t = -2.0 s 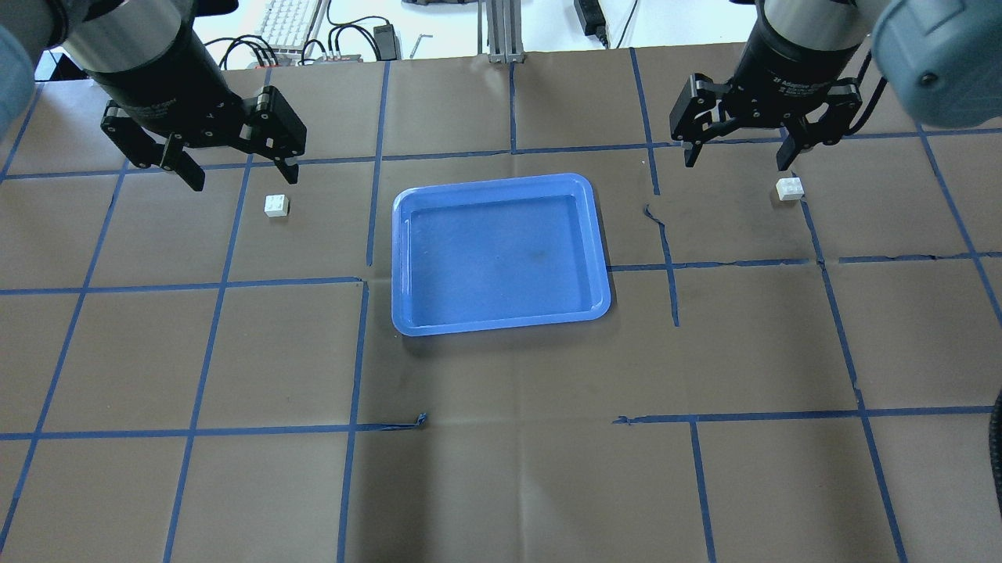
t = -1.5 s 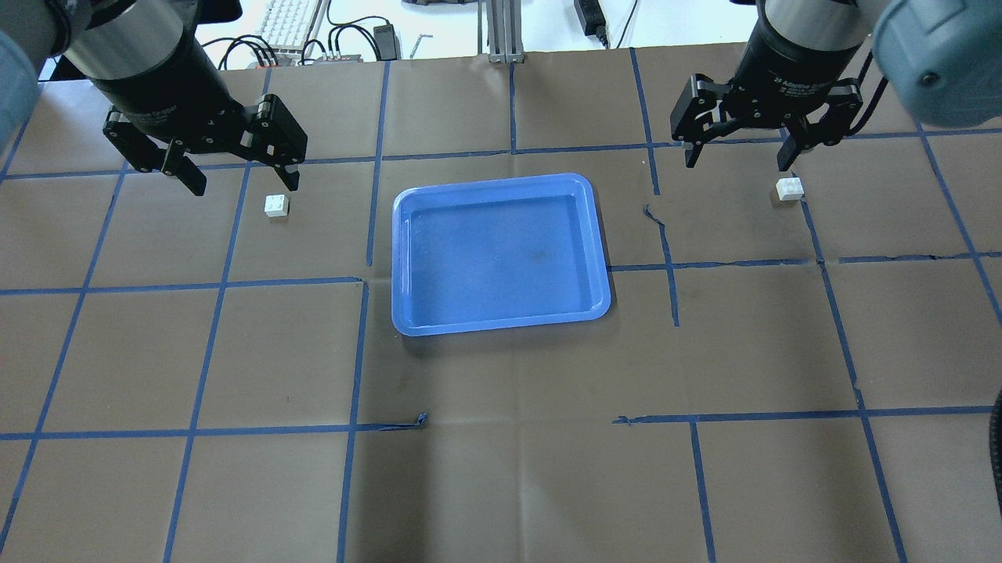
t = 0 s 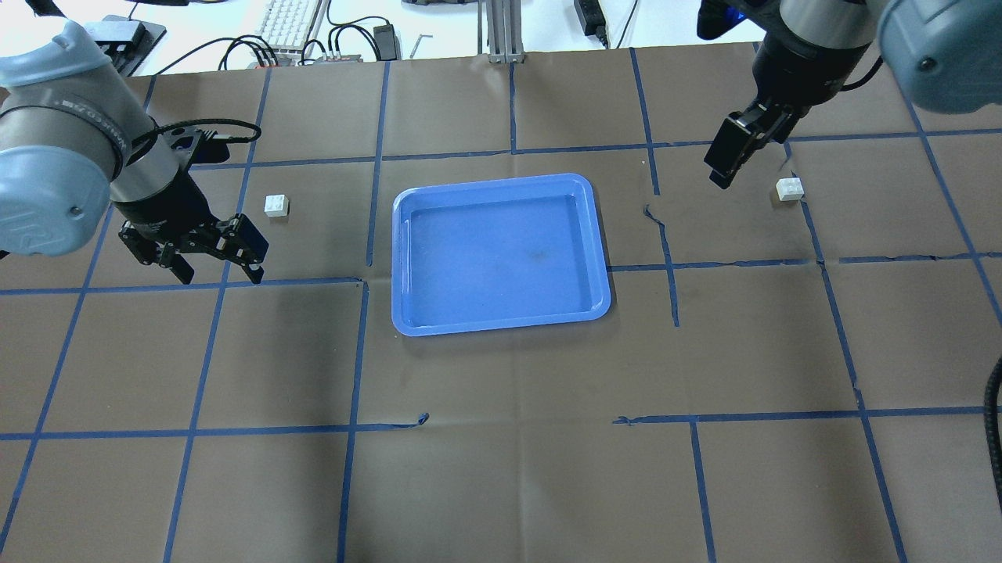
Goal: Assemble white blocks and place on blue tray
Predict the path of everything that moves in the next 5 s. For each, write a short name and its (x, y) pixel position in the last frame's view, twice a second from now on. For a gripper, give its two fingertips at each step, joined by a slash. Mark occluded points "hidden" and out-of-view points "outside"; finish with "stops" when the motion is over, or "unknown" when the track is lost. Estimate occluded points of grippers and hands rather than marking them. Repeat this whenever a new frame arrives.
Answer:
white block: (277, 206) (277, 206) (277, 206) (277, 206) (277, 206) (277, 206) (290, 200) (305, 194) (319, 187) (404, 204) (453, 221)
white block: (789, 189) (789, 189) (789, 189) (789, 189) (789, 189) (789, 189) (789, 189) (789, 189) (789, 189) (791, 185) (797, 170)
robot's left gripper: (194, 279)/(258, 278) (186, 286)/(241, 303) (205, 253)/(237, 287) (230, 206)/(241, 248) (257, 189)/(255, 233) (269, 186)/(265, 230) (279, 190)/(275, 228) (280, 199)/(279, 216) (312, 182)/(310, 200) (413, 193)/(412, 211) (479, 230)/(479, 249)
robot's right gripper: (721, 181)/(772, 140) (791, 165)/(803, 110) (840, 112)/(826, 59) (855, 112)/(833, 66) (840, 159)/(820, 114) (820, 185)/(806, 140) (806, 193)/(795, 149) (803, 205)/(791, 162) (796, 204)/(788, 172) (794, 196)/(788, 176) (800, 183)/(796, 166)

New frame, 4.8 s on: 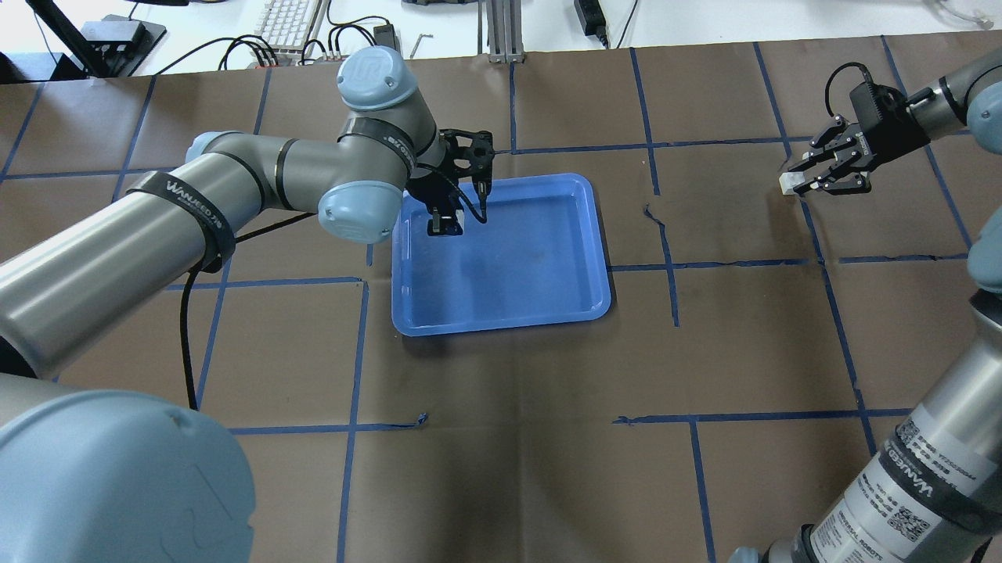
white block: (453, 221) hidden hidden hidden (487, 269) stops
white block: (792, 181) (801, 158) (771, 149) (737, 169) (705, 188) (671, 197) (606, 201) (542, 217) (515, 238) (509, 251) (507, 256)
robot's left gripper: (454, 211)/(453, 230) (488, 244)/(488, 262) (489, 257)/(490, 275) (489, 259)/(491, 280) (486, 239)/(490, 283) (466, 217)/(471, 267) (424, 219)/(430, 277) (380, 226)/(401, 289) (332, 228)/(393, 270) (319, 199)/(402, 201) (283, 176)/(367, 167)
robot's right gripper: (796, 190)/(791, 173) (804, 168)/(800, 151) (776, 158)/(769, 139) (741, 184)/(734, 165) (710, 197)/(704, 178) (674, 207)/(670, 188) (607, 209)/(605, 190) (533, 226)/(536, 207) (511, 248)/(514, 229) (506, 260)/(509, 242) (506, 267)/(508, 249)

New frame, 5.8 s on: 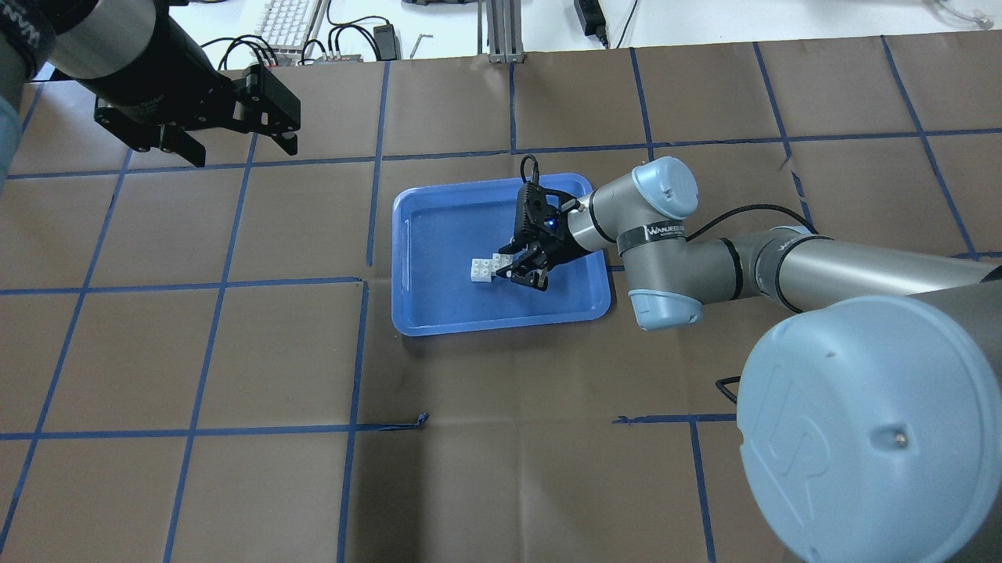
robot's left gripper: (209, 161)/(292, 149) (200, 182)/(286, 172) (197, 186)/(283, 179) stops
robot's right gripper: (500, 273)/(503, 255) (499, 276)/(501, 258) (498, 280)/(500, 262) (498, 281)/(500, 263) (497, 279)/(499, 260) (498, 281)/(500, 262) (498, 281)/(500, 263) (497, 280)/(499, 262) (498, 287)/(501, 255) (504, 283)/(511, 235) (529, 251)/(543, 203)

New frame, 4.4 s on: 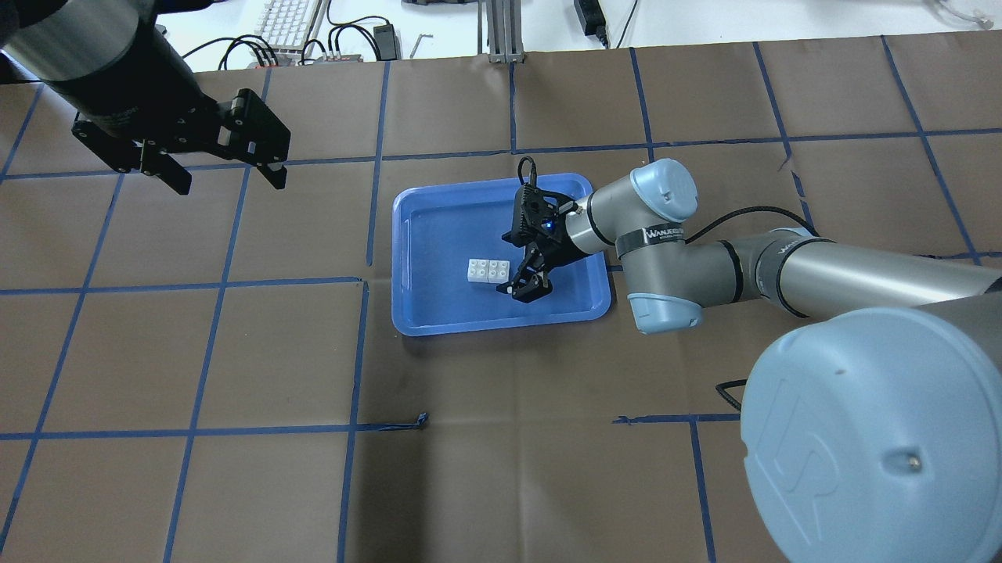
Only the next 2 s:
robot's right gripper: (501, 286)/(507, 240) (524, 258)/(536, 210) (562, 212)/(588, 168) (633, 169)/(687, 135) (676, 160)/(752, 146)

